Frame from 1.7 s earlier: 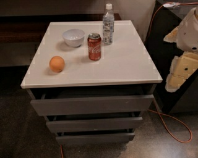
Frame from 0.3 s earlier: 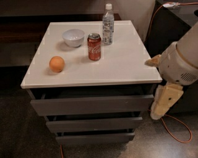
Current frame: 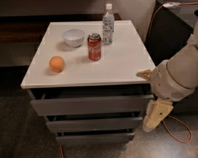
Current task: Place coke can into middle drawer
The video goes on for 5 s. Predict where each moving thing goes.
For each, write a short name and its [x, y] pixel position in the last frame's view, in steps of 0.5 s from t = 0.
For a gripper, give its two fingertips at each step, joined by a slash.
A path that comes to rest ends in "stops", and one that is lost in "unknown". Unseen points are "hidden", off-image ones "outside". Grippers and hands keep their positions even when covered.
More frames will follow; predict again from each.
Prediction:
robot gripper: [137, 74]/[146, 130] [126, 90]/[134, 143] [118, 99]/[125, 150] [115, 102]/[121, 153] [113, 107]/[119, 155] [110, 112]/[118, 157] [108, 116]/[118, 157] [109, 118]/[120, 157] [109, 118]/[119, 156] [110, 117]/[118, 152] [112, 115]/[118, 149]

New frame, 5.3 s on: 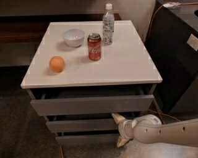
gray drawer: [94, 120] [94, 120] [94, 120] [94, 121] [94, 121] [94, 124] [94, 128] [94, 128] [94, 128] [94, 129] [94, 130]
robot gripper: [113, 114]/[118, 146] [114, 113]/[118, 143] [116, 113]/[118, 140] [114, 114]/[115, 133] [113, 118]/[114, 126] [113, 123]/[114, 130] [113, 129]/[113, 136] [113, 129]/[113, 136] [113, 129]/[113, 136] [112, 131]/[113, 138] [112, 132]/[112, 139]

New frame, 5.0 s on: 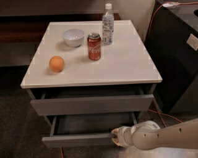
gray drawer: [94, 130] [94, 130] [94, 130] [94, 130] [94, 130] [94, 130] [94, 130] [94, 130] [94, 130] [94, 132] [95, 135]
robot gripper: [112, 132]/[112, 139] [110, 131]/[112, 148] [109, 129]/[113, 157] [108, 132]/[108, 143] [110, 130]/[110, 132] [112, 124]/[112, 126] [115, 121]/[115, 123] [114, 122]/[114, 124] [114, 124]/[114, 126] [113, 128]/[113, 130] [112, 132]/[112, 135]

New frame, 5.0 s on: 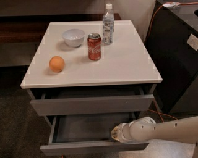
gray drawer: [95, 135] [95, 136] [95, 139] stops
robot gripper: [112, 132]/[112, 135] [110, 137]/[110, 139] [108, 143]/[109, 146] [107, 143]/[108, 145] [104, 140]/[104, 142] [101, 132]/[101, 144] [100, 115]/[102, 155] [99, 108]/[103, 154] [99, 102]/[105, 150] [96, 100]/[102, 149] [92, 91]/[98, 141]

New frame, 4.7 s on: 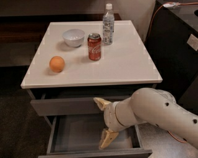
robot gripper: [94, 99]/[101, 148] [91, 87]/[97, 138] [92, 72]/[93, 123] [98, 59]/[92, 106] [105, 50]/[94, 92] [111, 46]/[95, 83] [113, 45]/[94, 81] [115, 43]/[93, 72] [111, 40]/[92, 64] [107, 37]/[89, 57] [103, 34]/[85, 52]

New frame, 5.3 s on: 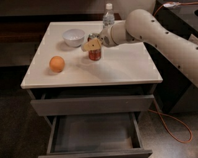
red coke can: [94, 47] [93, 48] [90, 50] [83, 56] [81, 61] [86, 68] [93, 84] [97, 96] [101, 107] [103, 114] [103, 114]
robot gripper: [97, 35]/[83, 48] [90, 39]/[82, 46] [87, 40]/[79, 48] [80, 43]/[70, 54] [79, 46]/[67, 59] [84, 53]/[72, 66] [92, 68]/[81, 83] [95, 81]/[85, 96] [98, 93]/[89, 109] [100, 102]/[92, 118] [101, 103]/[93, 118]

